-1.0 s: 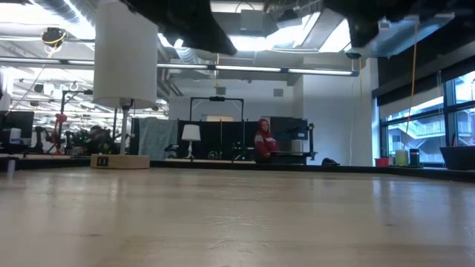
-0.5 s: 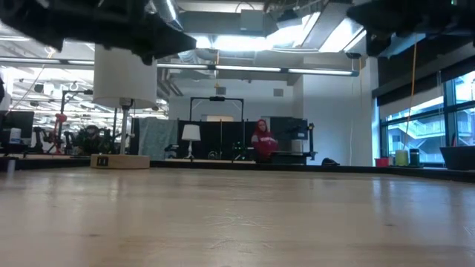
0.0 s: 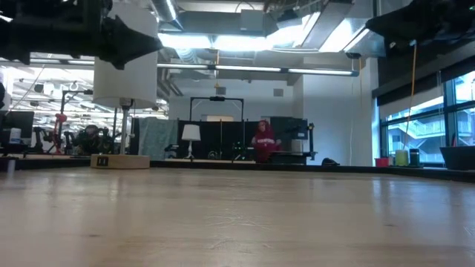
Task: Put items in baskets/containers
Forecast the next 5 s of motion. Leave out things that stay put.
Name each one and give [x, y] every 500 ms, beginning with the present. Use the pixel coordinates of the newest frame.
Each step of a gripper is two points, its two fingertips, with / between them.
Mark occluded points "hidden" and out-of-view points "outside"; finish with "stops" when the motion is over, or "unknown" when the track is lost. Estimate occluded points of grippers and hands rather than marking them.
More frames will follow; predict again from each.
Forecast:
robot's left gripper: [163, 43]/[163, 42] [145, 50]/[145, 49] [142, 43]/[142, 42] [136, 42]/[136, 41] [128, 49]/[128, 48] [126, 68]/[125, 67] stops
robot's right gripper: [364, 27]/[364, 28] [372, 30]/[372, 30] [369, 46]/[369, 46] [372, 45]/[371, 45] [372, 49]/[372, 49] [372, 55]/[372, 56] [366, 73]/[366, 73] [365, 90]/[364, 90] [377, 26]/[376, 27] [389, 28]/[389, 28] [395, 72]/[394, 73]

